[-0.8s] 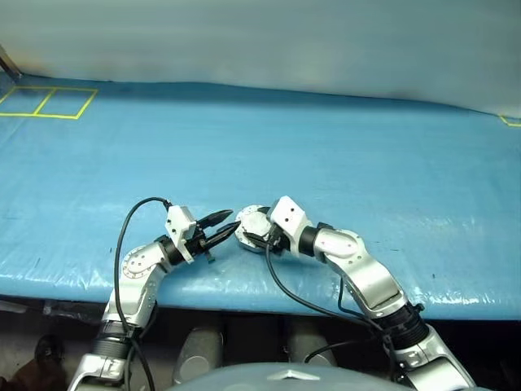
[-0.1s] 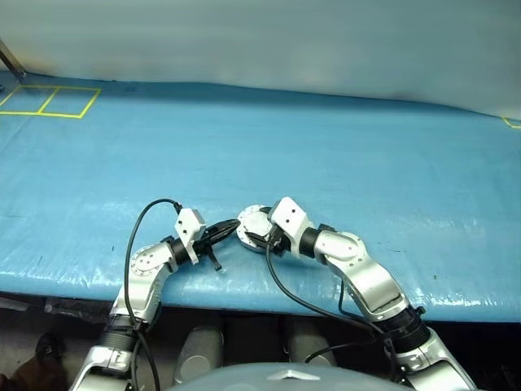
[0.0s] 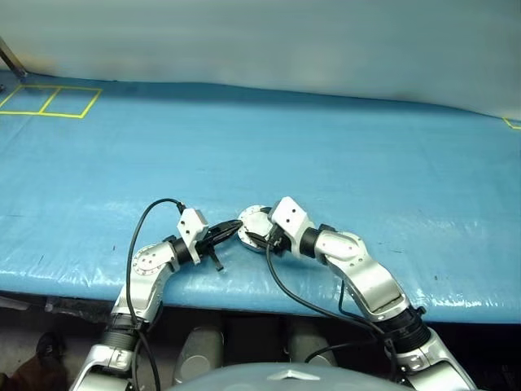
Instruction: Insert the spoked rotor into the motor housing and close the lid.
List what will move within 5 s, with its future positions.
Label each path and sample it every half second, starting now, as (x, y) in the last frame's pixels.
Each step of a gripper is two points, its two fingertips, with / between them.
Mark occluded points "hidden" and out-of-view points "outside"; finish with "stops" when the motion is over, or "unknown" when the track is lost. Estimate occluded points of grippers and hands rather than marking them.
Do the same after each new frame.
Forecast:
round silver motor housing: (259, 229) (261, 229) (262, 229) (261, 230) (260, 229) (264, 208) (261, 192) (242, 196) (219, 194) (196, 193) (176, 190)
left gripper: (240, 220)/(243, 223) (243, 222)/(246, 226) (245, 224)/(247, 227) (243, 227)/(246, 230) (240, 224)/(244, 227) (228, 209)/(235, 210) (233, 198)/(236, 205) (234, 189)/(231, 201) (215, 184)/(213, 195) (196, 179)/(195, 189) (152, 189)/(155, 185)
right gripper: (245, 231)/(260, 209) (265, 210)/(286, 197) (274, 212)/(287, 214) (273, 222)/(279, 231) (272, 222)/(278, 232) (279, 203)/(283, 214) (278, 188)/(282, 201) (271, 190)/(275, 203) (276, 187)/(280, 199) (281, 183)/(285, 195) (282, 183)/(285, 194)

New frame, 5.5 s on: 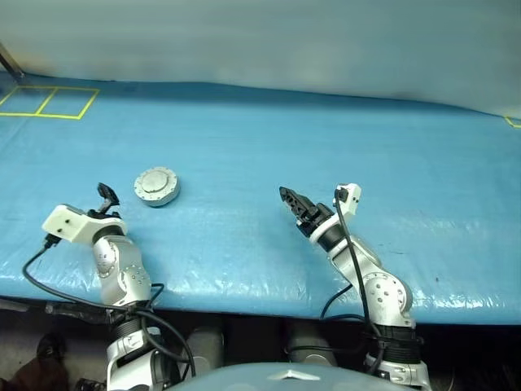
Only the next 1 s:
left gripper: (90, 209)/(99, 182) (194, 183)/(219, 198) (244, 197)/(262, 228)
right gripper: (280, 187)/(283, 195) (292, 195)/(312, 188) (295, 212)/(319, 194)

